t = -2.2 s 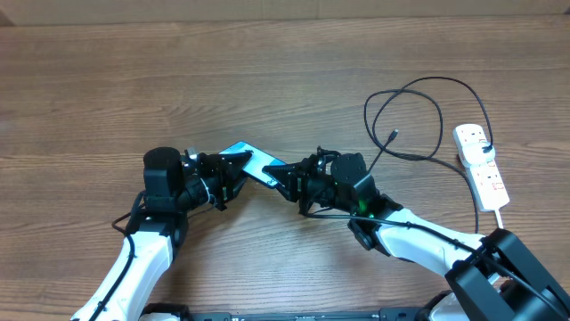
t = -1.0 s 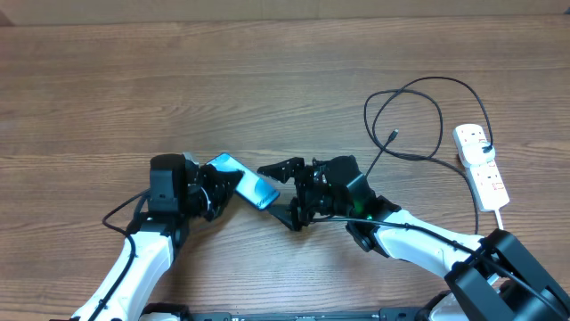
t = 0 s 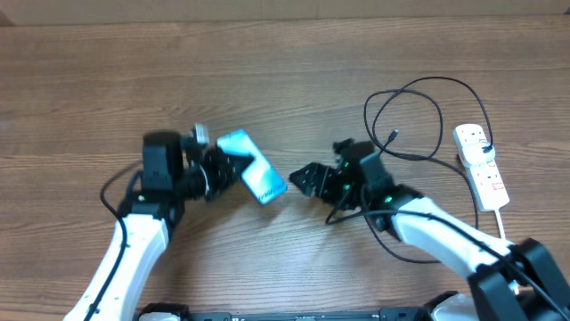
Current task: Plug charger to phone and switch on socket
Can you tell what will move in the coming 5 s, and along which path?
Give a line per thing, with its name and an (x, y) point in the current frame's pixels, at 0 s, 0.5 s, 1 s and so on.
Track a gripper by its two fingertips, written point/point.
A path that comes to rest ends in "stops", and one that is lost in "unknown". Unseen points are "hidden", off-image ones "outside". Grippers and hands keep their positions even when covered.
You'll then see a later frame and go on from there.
blue-screen smartphone: (252, 166) (261, 129) (266, 127) (268, 128) (268, 128) (268, 128) (268, 128) (271, 128) (268, 122) (259, 111) (259, 110)
black charging cable: (426, 158) (426, 158) (426, 158) (426, 158) (426, 158) (426, 158) (423, 158) (418, 163) (410, 170) (403, 176) (398, 176)
robot's left gripper: (250, 163)/(250, 163) (258, 117)/(258, 117) (265, 121)/(265, 121) (267, 122)/(267, 122) (267, 122)/(267, 121) (267, 122)/(267, 122) (267, 122)/(267, 122) (271, 122)/(271, 122) (263, 108)/(263, 108) (260, 105)/(260, 105) (260, 103)/(260, 103)
robot's right gripper: (292, 179)/(314, 188) (349, 149)/(375, 163) (392, 131)/(411, 145) (386, 138)/(401, 148) (385, 141)/(394, 147) (385, 144)/(385, 144) (387, 121)/(387, 121) (352, 154)/(352, 154) (325, 189)/(325, 189) (298, 199)/(298, 199) (285, 187)/(285, 187)

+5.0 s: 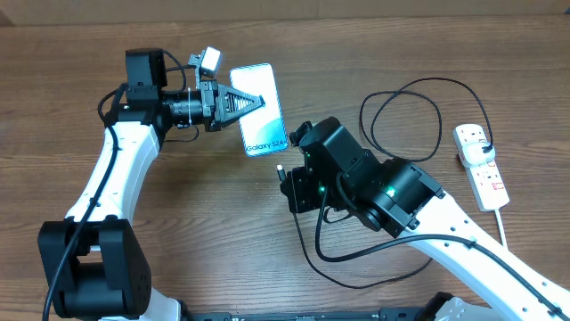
robot's right gripper: (285, 187)/(285, 187) (280, 181)/(280, 181) (276, 177)/(276, 177) (276, 176)/(276, 176) (274, 174)/(274, 174) (274, 172)/(274, 172) (270, 169)/(271, 169) (271, 185)/(302, 179) (278, 174)/(279, 174) (271, 165)/(271, 165) (269, 163)/(272, 162)

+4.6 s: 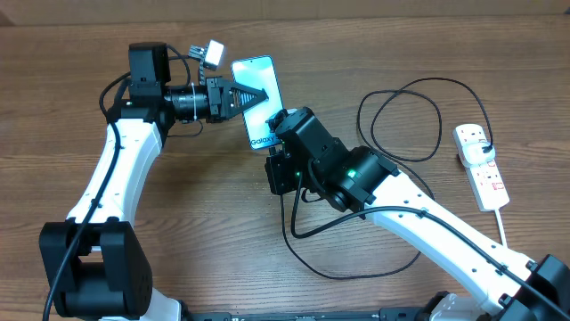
blue-screen smartphone: (260, 103) (265, 100) (280, 128) (271, 165) (268, 174) stops
black charging cable: (393, 172) (394, 172) (395, 179) (392, 184) stops
robot's left gripper: (264, 98)/(264, 98) (271, 100)/(271, 100) (284, 127)/(284, 127) (275, 164)/(275, 164) (271, 174)/(272, 174) (266, 175)/(272, 173) (262, 176)/(274, 173) (260, 175)/(274, 171) (255, 176)/(270, 172) (252, 174)/(268, 170) (236, 167)/(271, 158)
robot's right gripper: (271, 165)/(271, 165) (268, 167)/(279, 164) (284, 178)/(329, 165) (317, 186)/(365, 172) stops

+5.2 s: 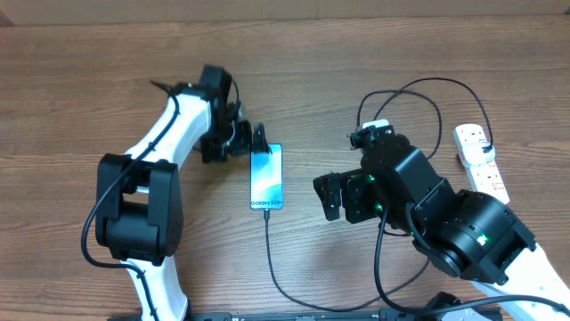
robot's left gripper: (228, 157)/(265, 149) (202, 116)/(249, 113) (144, 167)/(209, 167) (124, 131)/(187, 121) (93, 133)/(152, 119) (75, 225)/(144, 214) (69, 262)/(137, 244) (73, 270)/(140, 251) (77, 276)/(143, 257) stops
robot's right gripper: (320, 185)/(369, 172) (319, 186)/(369, 173) (312, 178)/(361, 165) (315, 182)/(364, 172) (370, 162)/(420, 180) (433, 169)/(479, 202) (510, 184)/(519, 196) (505, 181)/(505, 181) (502, 175)/(502, 175) (503, 166)/(503, 166) (498, 167)/(498, 167)

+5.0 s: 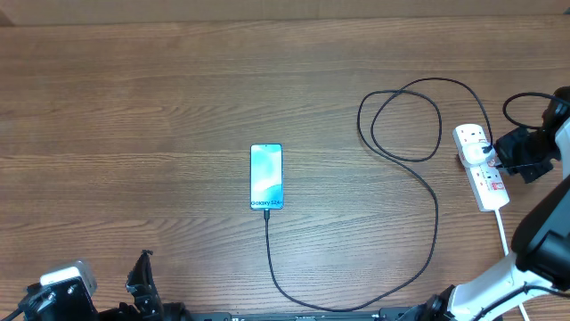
robot's left gripper: (77, 276)/(143, 257) (77, 276)/(143, 257) (77, 276)/(143, 257) (77, 276)/(143, 257) (76, 276)/(143, 257) (73, 288)/(140, 269) outside/(137, 303) outside outside outside outside
robot's right gripper: (498, 167)/(498, 167) (493, 165)/(493, 165) (491, 165)/(491, 165) (486, 169)/(486, 169) (474, 179)/(474, 179) (502, 171)/(502, 171) (513, 191)/(513, 191) (482, 228)/(482, 228) (483, 235)/(483, 235) (469, 260)/(523, 278) (473, 251)/(533, 269)

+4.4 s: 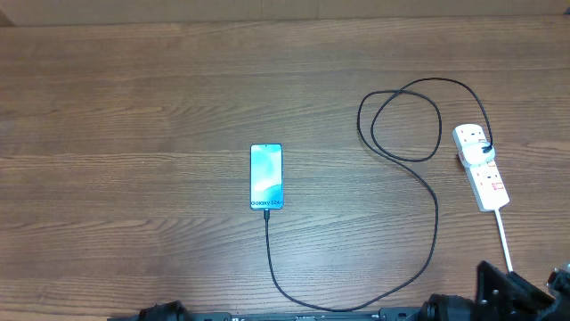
robot's right gripper: (481, 265)/(510, 274) (469, 260)/(528, 281) (457, 190)/(512, 196) (420, 185)/(471, 166) (405, 182)/(457, 164) (414, 175)/(464, 167) (411, 180)/(457, 177) (418, 178)/(465, 178) stops

